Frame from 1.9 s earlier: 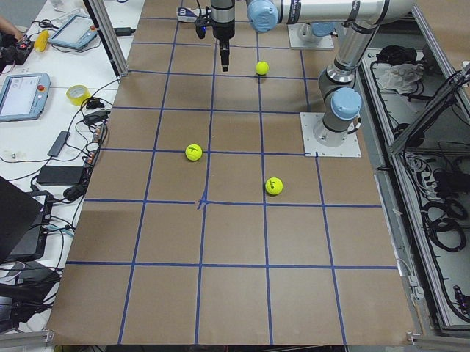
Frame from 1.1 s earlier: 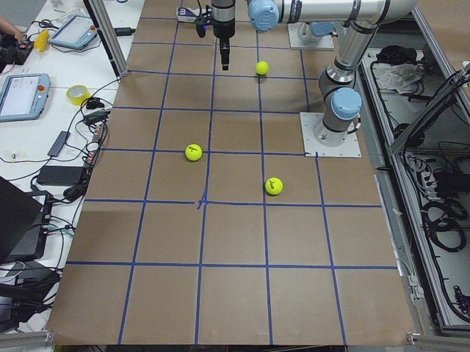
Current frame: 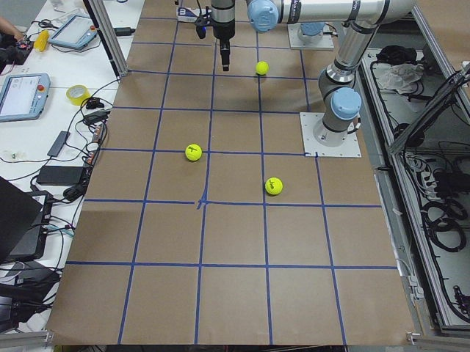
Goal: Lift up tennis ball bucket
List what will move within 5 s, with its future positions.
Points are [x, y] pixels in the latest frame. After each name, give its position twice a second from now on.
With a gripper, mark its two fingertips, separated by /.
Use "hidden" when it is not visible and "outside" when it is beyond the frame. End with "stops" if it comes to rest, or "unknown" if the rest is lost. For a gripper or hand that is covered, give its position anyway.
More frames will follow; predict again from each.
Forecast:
clear tennis ball can: [193, 15] [193, 15] [193, 15] [193, 15] [192, 13] [191, 10] [188, 18] [185, 28] [190, 45] [197, 62] [200, 74]
left gripper: [177, 1]/[176, 5] [178, 5]/[177, 11] [179, 10]/[178, 16] [179, 12]/[178, 18] [178, 10]/[177, 17] [177, 8]/[176, 15] [175, 16]/[180, 23] [174, 27]/[184, 33] [180, 45]/[193, 49] [188, 63]/[203, 66] [190, 73]/[209, 74]

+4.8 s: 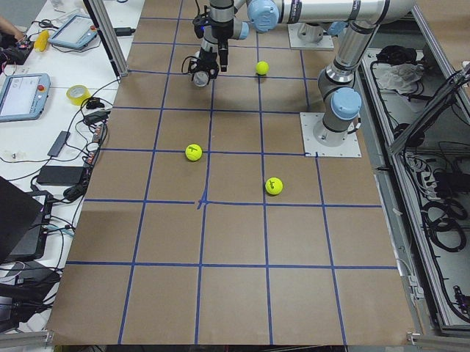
clear tennis ball can: [201, 74] [199, 75] [198, 75] [198, 75] [198, 75] [198, 75] [198, 75] [198, 75] [198, 75] [192, 73] [187, 72]
left gripper: [192, 76]/[210, 77] [186, 68]/[207, 69] [181, 62]/[206, 65] outside outside outside outside outside outside outside outside
right gripper: [224, 72]/[223, 68] [224, 72]/[223, 68] [220, 74]/[219, 70] [209, 81]/[209, 77] [198, 87]/[198, 83] [192, 91]/[192, 86] [192, 91]/[192, 87] [195, 91]/[195, 87] [198, 92]/[198, 88] [191, 83]/[191, 80] [185, 75]/[185, 72]

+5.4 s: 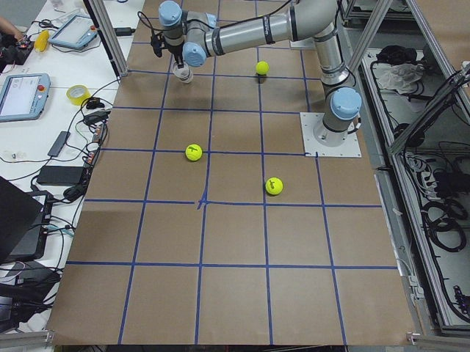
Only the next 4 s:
right gripper: [181, 68]/[181, 65] [177, 65]/[177, 62] [174, 61]/[174, 58] [177, 60]/[177, 57] [182, 61]/[182, 57] [187, 60]/[187, 56] [193, 59]/[193, 55] [199, 59]/[199, 55] [214, 62]/[214, 58]

